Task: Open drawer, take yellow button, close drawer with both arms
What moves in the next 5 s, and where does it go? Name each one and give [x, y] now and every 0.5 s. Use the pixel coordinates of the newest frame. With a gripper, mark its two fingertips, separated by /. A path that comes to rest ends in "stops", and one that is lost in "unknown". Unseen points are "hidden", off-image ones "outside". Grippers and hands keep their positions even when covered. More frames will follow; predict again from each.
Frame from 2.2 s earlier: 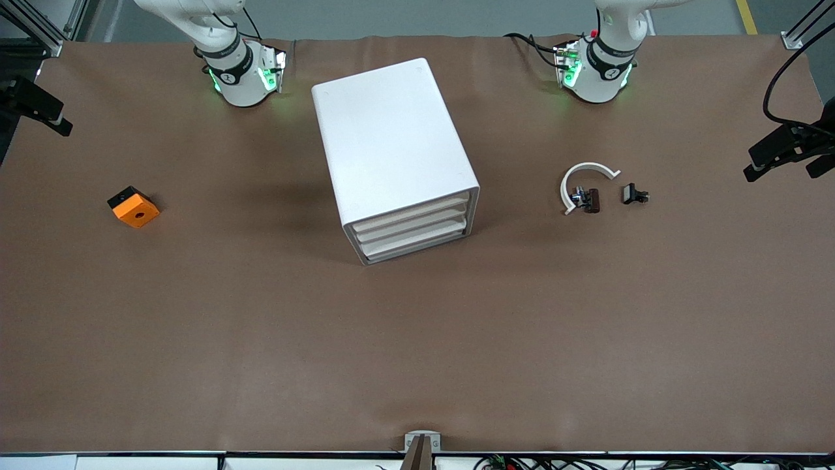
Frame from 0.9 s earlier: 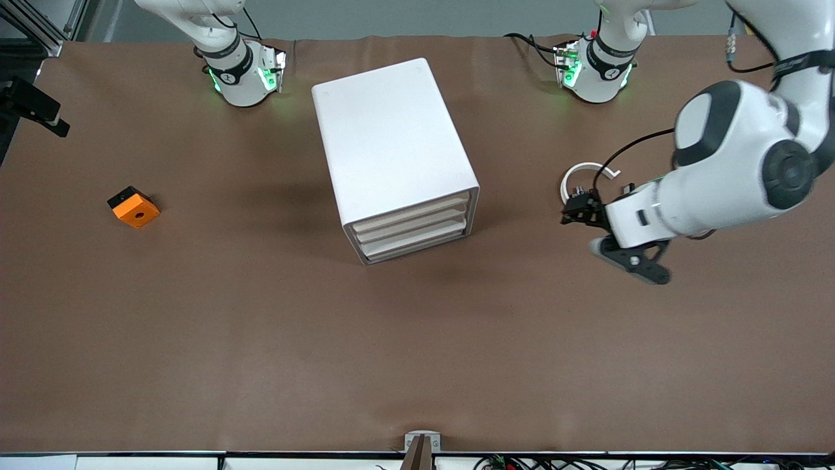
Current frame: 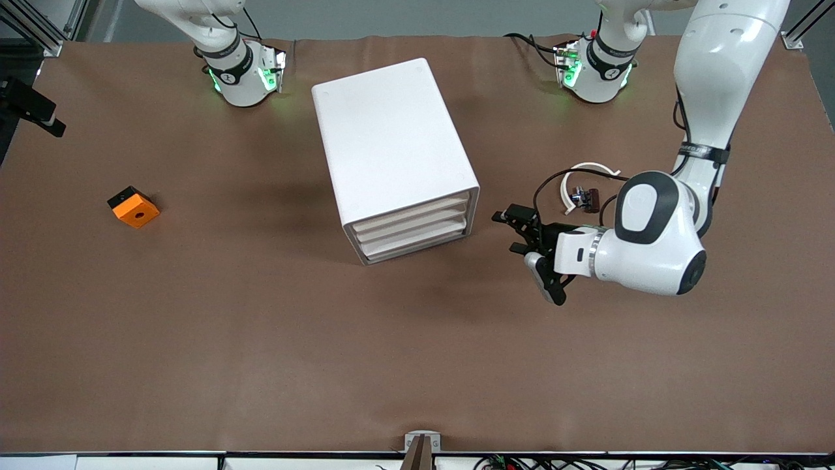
white drawer: [395, 159] [395, 159] [395, 159] [395, 159] [395, 159] [395, 159] [395, 159] [395, 159] [395, 159] [396, 160] [409, 199]
robot's left gripper: [494, 217]/[510, 245] [469, 212]/[480, 239] [457, 212]/[465, 237] [455, 221]/[463, 245] [444, 218]/[451, 239] [436, 216]/[441, 232] [431, 212]/[436, 227] [425, 206]/[429, 219] [424, 202]/[427, 210] [426, 203]/[427, 207] [440, 238]/[442, 242]

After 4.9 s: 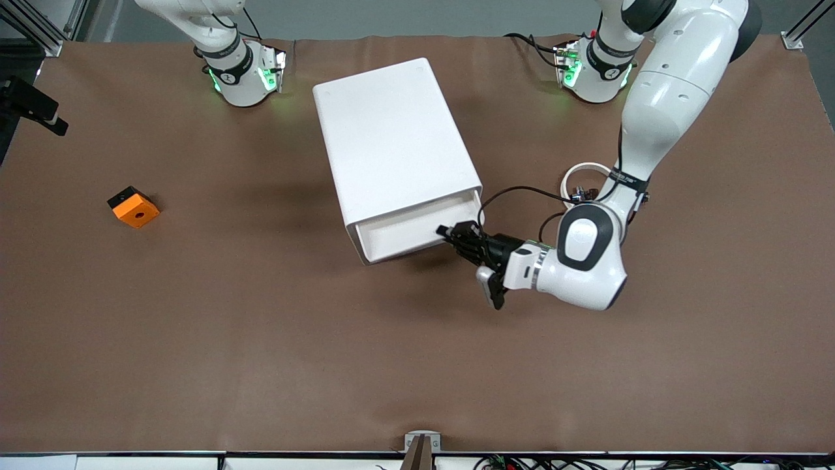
white drawer: [406, 191] [420, 229] [429, 256] [432, 262] stops
yellow button with black body: hidden [413, 234] [422, 260] [425, 267] stops
robot's left gripper: [438, 231]/[439, 235] [450, 271]/[452, 275] [462, 297]/[465, 301] [471, 314]/[483, 327] [486, 318]/[508, 339] [549, 322]/[585, 344] [633, 299]/[685, 310] [688, 258]/[743, 258] [729, 229]/[786, 226] [727, 229]/[783, 226] [712, 229]/[767, 228]
robot's right gripper: [6, 126]/[63, 130] [6, 126]/[63, 130] [2, 125]/[59, 130] [36, 157]/[88, 160] [65, 159]/[115, 154] [201, 156]/[249, 165] [273, 174]/[310, 199] [264, 165]/[300, 193] [311, 176]/[328, 219] [373, 208]/[376, 254] [410, 230]/[407, 273]

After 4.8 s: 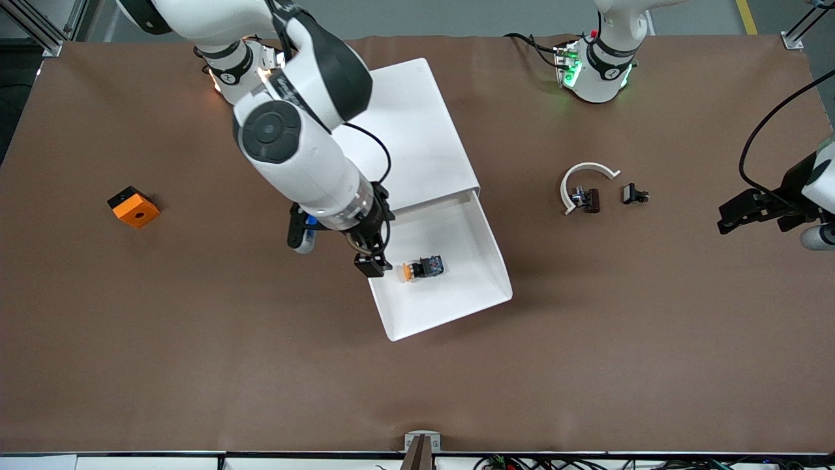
yellow button with black body: [423, 268] [423, 268] [423, 268] [423, 268] [425, 270] [420, 265] [399, 248] [393, 243] [394, 244] [389, 244] [382, 244]
robot's right gripper: [390, 221]/[387, 267] [431, 238]/[429, 278] [427, 243]/[425, 283] [427, 252]/[426, 286] [430, 262]/[429, 281] [431, 260]/[429, 280] [404, 234]/[408, 254] [404, 234]/[408, 254] [396, 229]/[404, 248] stops

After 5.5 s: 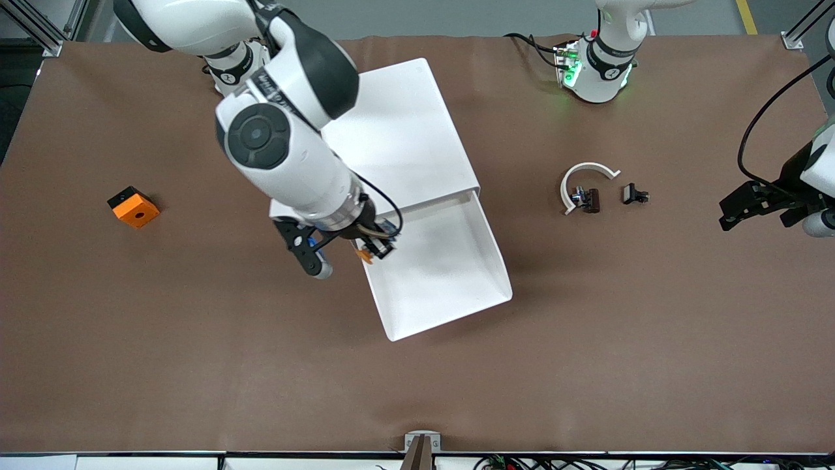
yellow button with black body: [374, 244] [304, 232] [233, 220] [179, 211] [159, 206] [163, 204] [169, 204] [177, 207] [183, 210] stops
robot's left gripper: [725, 226]/[781, 223] [725, 226]/[781, 223] [724, 226]/[780, 222] [721, 211]/[777, 207] stops
robot's right gripper: [378, 233]/[390, 249] [270, 222]/[288, 232] [200, 221]/[220, 225] [178, 203]/[197, 204] [146, 204]/[164, 203] [151, 204]/[167, 202] [161, 204]/[176, 203] [172, 204]/[186, 204] [176, 207]/[190, 208] stops

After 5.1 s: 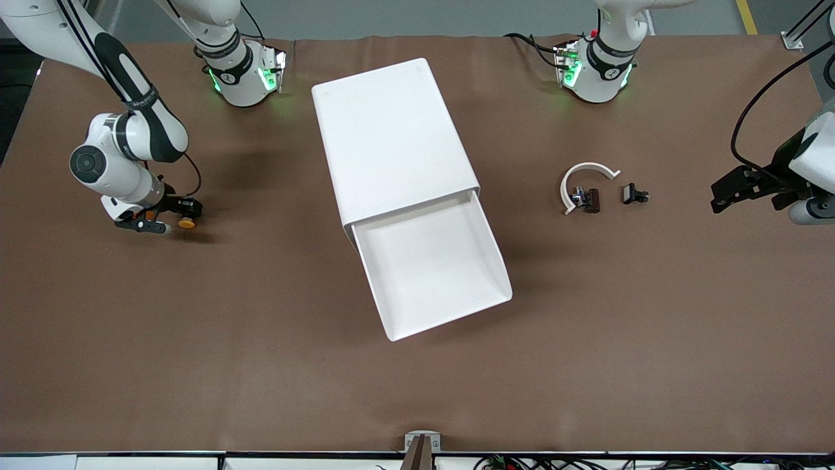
robot's left gripper: [716, 209]/[772, 206] [715, 208]/[771, 206] [716, 208]/[772, 206] [716, 209]/[772, 206] [716, 209]/[772, 206] [716, 209]/[772, 206] [716, 209]/[772, 206] [716, 209]/[772, 206] [716, 209]/[772, 206] [714, 204]/[771, 205] [658, 228]/[708, 232]
robot's right gripper: [175, 209]/[196, 212] [131, 199]/[166, 204] [65, 184]/[110, 189] [5, 165]/[58, 169] [9, 141]/[63, 144] [14, 136]/[68, 137] [29, 134]/[86, 134] [26, 134]/[82, 135] [21, 117]/[74, 119] [18, 121]/[74, 122] [11, 122]/[69, 120]

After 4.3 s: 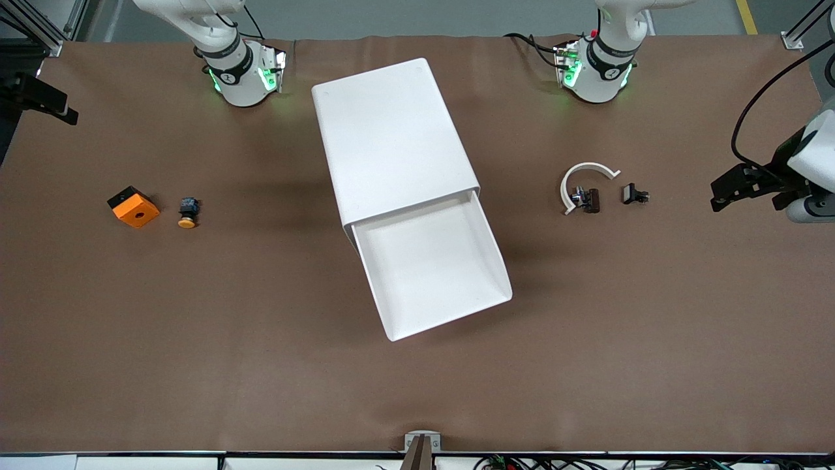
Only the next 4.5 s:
white drawer: [432, 262] [432, 262] [432, 262] [432, 262] [428, 255] [413, 225] [405, 197] [395, 159] stops
robot's left gripper: [715, 207]/[772, 206] [695, 207]/[748, 210] [579, 292]/[621, 285] [522, 341]/[537, 333] [477, 321]/[478, 320] [430, 292]/[430, 291] [413, 263]/[414, 263] [407, 239]/[407, 239] [402, 231]/[408, 229] [466, 280]/[500, 268]

